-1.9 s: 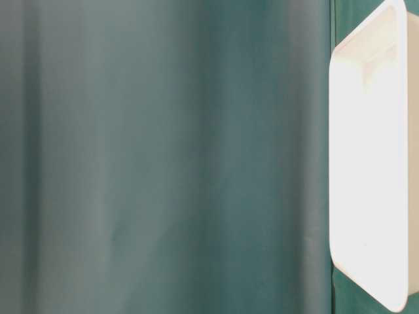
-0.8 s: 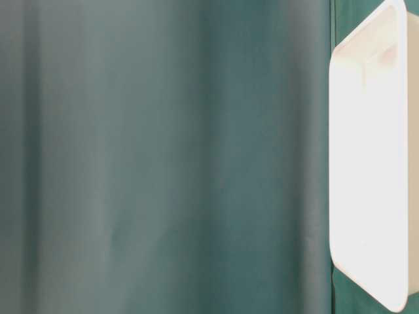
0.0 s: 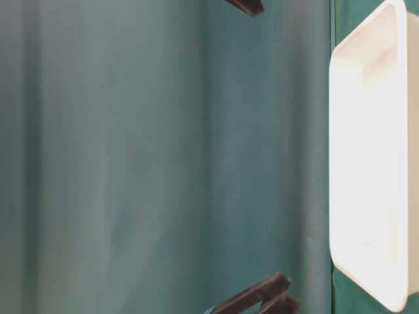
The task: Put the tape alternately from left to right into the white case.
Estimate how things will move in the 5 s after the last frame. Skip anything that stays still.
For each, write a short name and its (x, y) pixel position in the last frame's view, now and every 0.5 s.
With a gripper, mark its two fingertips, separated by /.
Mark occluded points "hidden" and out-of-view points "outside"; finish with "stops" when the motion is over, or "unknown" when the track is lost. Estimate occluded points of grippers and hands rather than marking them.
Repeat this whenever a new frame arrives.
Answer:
right gripper: (259, 13)/(282, 0) (301, 42)/(325, 12) (305, 41)/(330, 12) outside outside outside outside outside outside outside outside
left gripper: (286, 277)/(295, 299) (307, 263)/(321, 283) (310, 266)/(325, 285) (311, 267)/(326, 285) stops

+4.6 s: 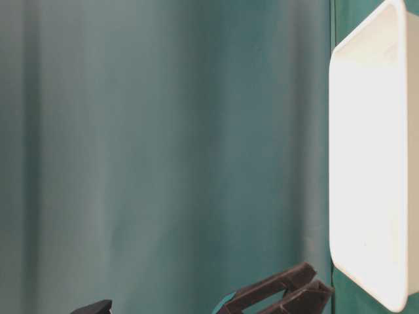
red tape roll: hidden (413, 1) (388, 31) (353, 80) (340, 126) (334, 143) (339, 144) (371, 148) stops
right gripper: outside outside outside (345, 81)/(371, 77) (336, 131)/(356, 131) (331, 149)/(348, 151) (332, 149)/(348, 152) (336, 149)/(354, 155) (334, 146)/(355, 154) (325, 123)/(356, 121) (324, 78)/(359, 58)

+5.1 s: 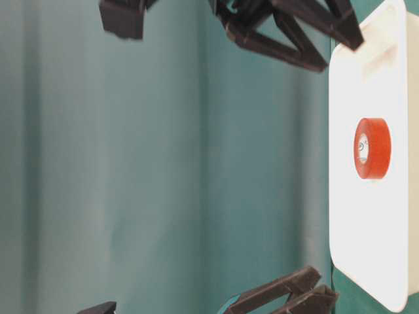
right gripper: (324, 69)/(360, 46) (323, 49)/(359, 25) (322, 28)/(357, 4) (321, 24)/(357, 0) (321, 24)/(357, 0) (321, 24)/(357, 0) (328, 18)/(363, 0) (333, 13)/(369, 0) (335, 12)/(370, 0) (340, 8)/(376, 0) (345, 4)/(381, 0)
left gripper: (318, 271)/(334, 290) (319, 272)/(336, 294) (320, 273)/(338, 297) (356, 284)/(369, 306) (408, 298)/(410, 313) outside outside outside outside outside outside

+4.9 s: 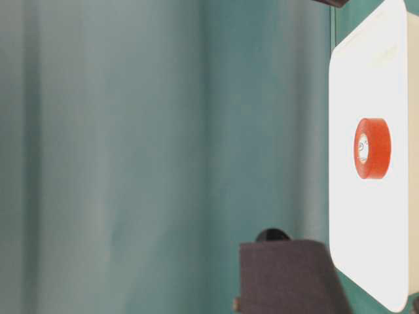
teal tape roll: hidden hidden hidden hidden (400, 250) (372, 251) (351, 252) (360, 246) (378, 236) (394, 227) (395, 229)
left gripper: outside outside outside outside (394, 261)/(418, 277) (366, 257)/(391, 268) (346, 253)/(370, 259) (349, 252)/(375, 261) (354, 252)/(385, 265) (360, 255)/(396, 272) (376, 273)/(405, 289)

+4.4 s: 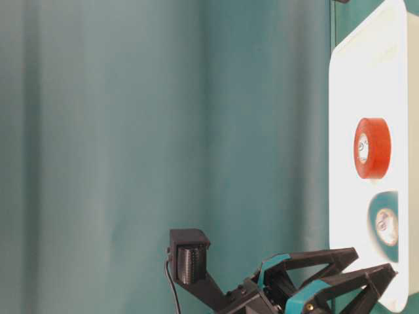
left gripper: (357, 252)/(394, 269) (373, 270)/(404, 286) (390, 287)/(413, 304) (398, 296)/(418, 313) (398, 296)/(418, 313) (399, 297)/(418, 313) stops

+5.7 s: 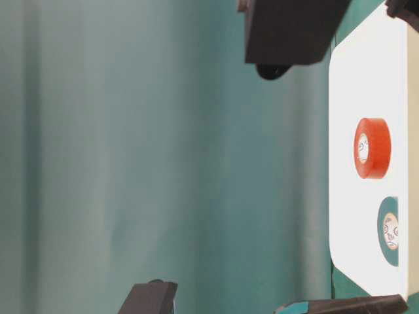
yellow tape roll: hidden hidden hidden hidden hidden hidden hidden (360, 136) (361, 141) (375, 146) (399, 152)
right gripper: outside outside outside outside outside outside outside (340, 139)/(353, 141) (342, 143)/(354, 145) (345, 145)/(361, 147) (351, 143)/(371, 148)

